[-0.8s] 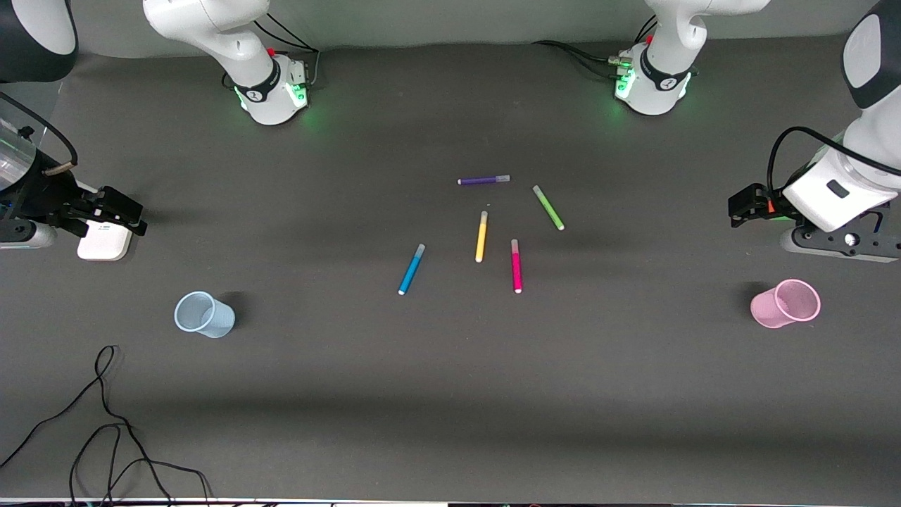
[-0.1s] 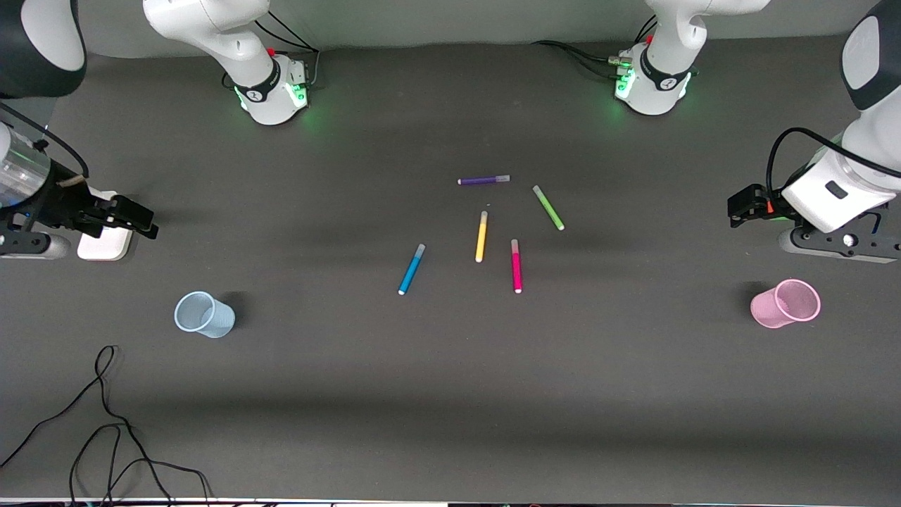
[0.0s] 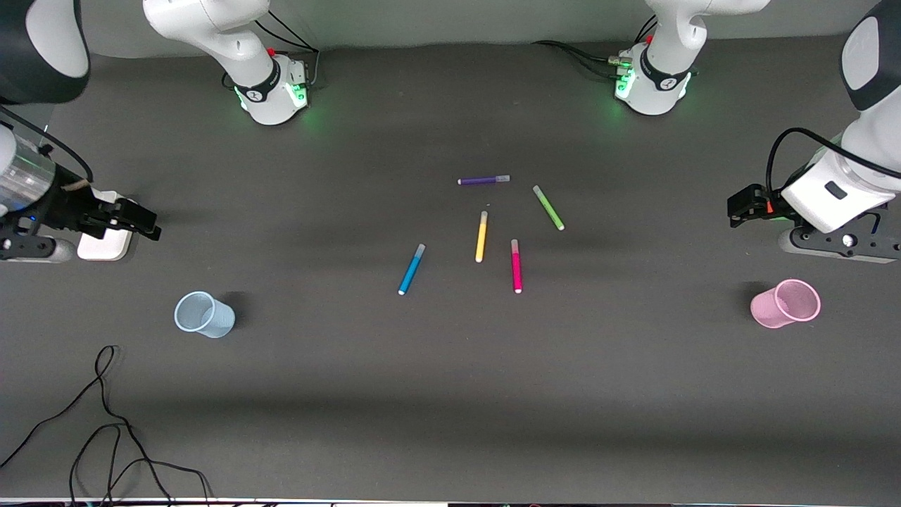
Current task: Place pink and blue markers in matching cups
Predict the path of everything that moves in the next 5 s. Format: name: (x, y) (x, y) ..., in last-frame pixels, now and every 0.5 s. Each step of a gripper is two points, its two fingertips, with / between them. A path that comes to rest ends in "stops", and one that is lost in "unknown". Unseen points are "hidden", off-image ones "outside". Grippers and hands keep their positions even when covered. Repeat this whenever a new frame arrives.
blue marker: (411, 269) (411, 269) (411, 269) (411, 269) (411, 269) (411, 269) (411, 269) (390, 279) (359, 293) (298, 309) (198, 328)
pink marker: (515, 266) (515, 266) (515, 266) (515, 266) hidden (515, 266) hidden hidden hidden hidden (819, 300)
robot's left gripper: (734, 222)/(793, 229) (720, 220)/(777, 228) (608, 240)/(659, 244) (522, 266)/(564, 266) (501, 274)/(538, 276) (497, 268)/(530, 272) (503, 269)/(522, 272) (509, 270)/(516, 271) (564, 262)/(572, 264) (712, 254)/(722, 258) (807, 286)/(816, 293)
robot's right gripper: (108, 235)/(158, 236) (151, 259)/(197, 260) (180, 272)/(223, 274) (294, 292)/(332, 295) (351, 281)/(386, 282) (374, 280)/(408, 284) (394, 276)/(424, 282) (403, 278)/(411, 280) (389, 290)/(396, 292) (272, 324)/(280, 327) (159, 349)/(167, 353)

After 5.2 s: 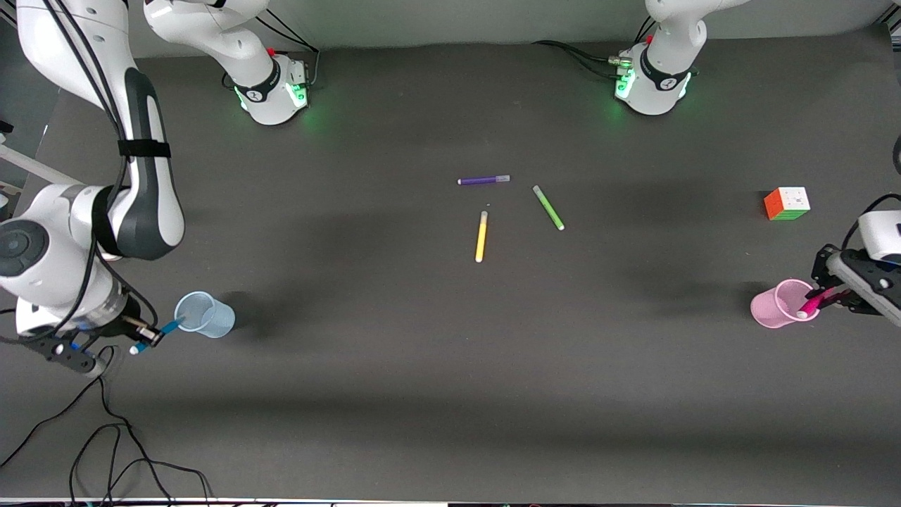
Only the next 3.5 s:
blue marker: (158, 335) (170, 326) (185, 320) (194, 318) stops
pink marker: (819, 300) (807, 296) (798, 295) (792, 301) (786, 304) stops
robot's left gripper: (809, 297)/(817, 304) (801, 296)/(807, 304) (781, 296)/(786, 304) (780, 298)/(787, 310) (796, 292)/(827, 331) (802, 257)/(847, 293) (769, 227)/(824, 242) (743, 210)/(802, 213)
robot's right gripper: (147, 338)/(154, 342) (165, 325)/(172, 328) (157, 323)/(177, 332) (142, 319)/(180, 335) (123, 303)/(165, 320) (85, 262)/(132, 272) (79, 237)/(130, 240) (80, 226)/(132, 229)

